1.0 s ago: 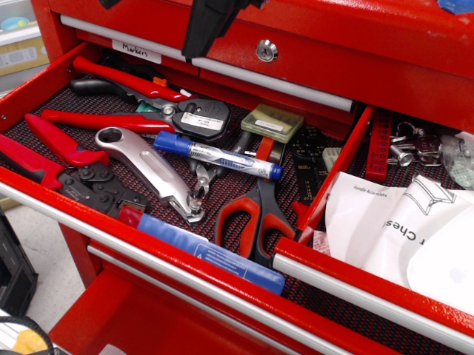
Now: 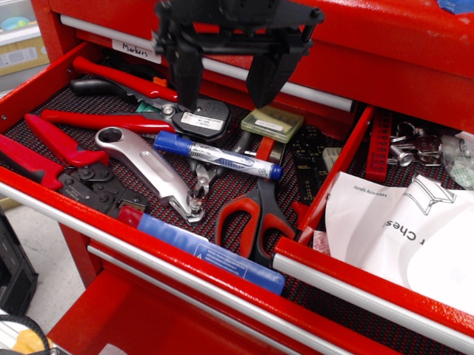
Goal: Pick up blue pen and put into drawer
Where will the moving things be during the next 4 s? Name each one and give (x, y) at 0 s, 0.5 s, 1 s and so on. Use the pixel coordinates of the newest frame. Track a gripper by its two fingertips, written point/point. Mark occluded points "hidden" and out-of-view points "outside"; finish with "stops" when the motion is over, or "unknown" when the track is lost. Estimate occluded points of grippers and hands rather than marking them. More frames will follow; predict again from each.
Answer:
blue marker pen: (218, 155) (218, 155) (218, 155) (218, 156) (220, 158) (219, 156) (233, 110) (380, 111) (435, 203)
black robot gripper: (188, 110)/(259, 107) (186, 132)/(231, 109) (191, 150)/(225, 123) (202, 175)/(224, 141) (207, 186)/(228, 152) (212, 170)/(225, 149) (219, 126)/(232, 107) (378, 137)/(394, 115) (453, 183)/(473, 152)

